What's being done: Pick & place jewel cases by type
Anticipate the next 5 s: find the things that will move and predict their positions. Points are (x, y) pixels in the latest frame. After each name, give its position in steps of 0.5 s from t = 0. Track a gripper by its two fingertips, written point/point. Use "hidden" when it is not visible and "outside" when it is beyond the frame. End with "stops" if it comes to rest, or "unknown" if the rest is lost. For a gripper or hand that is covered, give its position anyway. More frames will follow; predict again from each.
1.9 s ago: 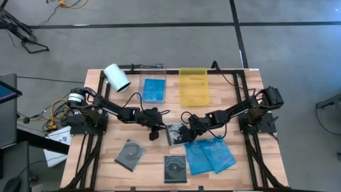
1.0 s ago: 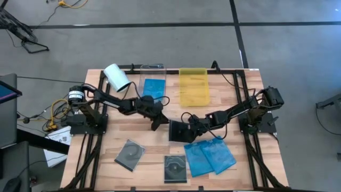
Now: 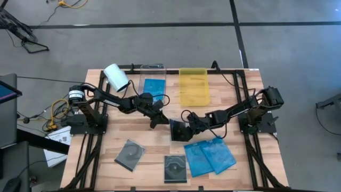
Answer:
robot's right gripper: (183, 132)/(186, 130) (183, 132)/(185, 130) (185, 134)/(187, 132) (183, 134)/(186, 132) (183, 133)/(185, 131) (182, 132)/(185, 130) (182, 132)/(185, 130) (182, 132)/(184, 130) (181, 131)/(183, 130) (180, 127)/(182, 126) (191, 128)/(194, 126)

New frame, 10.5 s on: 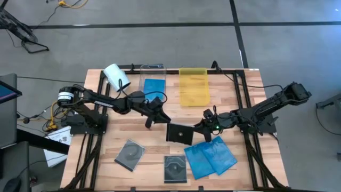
black CD jewel case: (180, 134) (180, 133) (179, 130) (178, 125) (184, 108) (194, 86) (196, 83) (195, 82) (192, 83) (189, 84) (187, 86)
robot's left gripper: (171, 120)/(171, 121) (170, 118)/(168, 120) (159, 135)/(156, 136) (147, 137)/(145, 138) (142, 131)/(141, 133) (143, 129)/(141, 131) (144, 126)/(142, 128) stops
robot's right gripper: (191, 130)/(191, 129) (190, 128)/(191, 128) (190, 128)/(190, 127) (189, 121)/(189, 120) (196, 106)/(196, 105) (205, 88)/(206, 88) (206, 84)/(207, 84) (201, 83)/(202, 83) (196, 84)/(197, 84) (193, 86)/(194, 86) (191, 89)/(193, 89)

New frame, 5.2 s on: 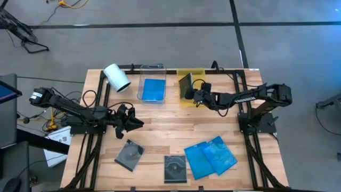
blue disc case: (219, 156) (219, 156) (219, 156) (219, 156) (219, 156) (219, 156) (219, 156) (219, 156) (219, 156) (217, 154) (209, 145)
robot's right gripper: (191, 89)/(193, 90) (194, 90)/(197, 90) (191, 88)/(195, 87) (193, 107)/(195, 105) (210, 145)/(212, 142) (220, 153)/(222, 151) (235, 160)/(238, 158) (243, 168)/(245, 165) (236, 170)/(238, 167) (231, 172)/(233, 169) (219, 161)/(221, 157)

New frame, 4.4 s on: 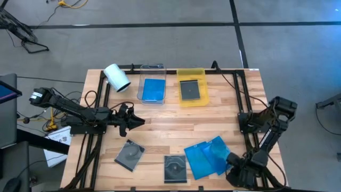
blue disc case: (219, 156) (212, 148) (199, 134) (197, 131) (197, 131) (197, 131) (192, 133) (184, 134) (181, 134) stops
blue disc case: (200, 161) (200, 161) (192, 157) stops
black CD jewel case: (175, 169) (175, 169) (168, 170) stops
robot's left gripper: (145, 121)/(145, 123) (146, 121)/(145, 123) (146, 122)/(145, 123) (146, 123)/(145, 125) (146, 122)/(146, 124) (146, 123)/(146, 124) (145, 126)/(145, 127) (143, 128)/(144, 128) (144, 129)/(144, 130) (148, 133)/(152, 133) (162, 138)/(167, 138)
robot's right gripper: (233, 173)/(235, 170) (221, 163)/(223, 160) (205, 158)/(206, 154) (216, 140)/(219, 137) (221, 124)/(224, 123) (214, 121)/(218, 120) (209, 126)/(212, 125) (198, 131)/(201, 130) (192, 132)/(195, 131) stops

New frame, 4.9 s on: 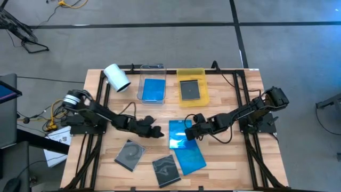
robot's left gripper: (160, 135)/(165, 136) (166, 137)/(171, 137) (168, 133)/(173, 133) (171, 133)/(176, 133) (171, 133)/(176, 133) (172, 134)/(176, 134) (173, 135)/(175, 135) (177, 136)/(179, 136) (180, 133)/(181, 133) (180, 133)/(180, 133) (182, 130)/(182, 130)
robot's right gripper: (190, 133)/(193, 131) (191, 135)/(194, 133) (190, 135)/(193, 134) (191, 135)/(194, 134) (186, 140)/(188, 138) (186, 139)/(188, 137) (190, 132)/(193, 130) (197, 130)/(199, 128) (199, 133)/(201, 131) (200, 132)/(203, 130) (202, 133)/(204, 131)

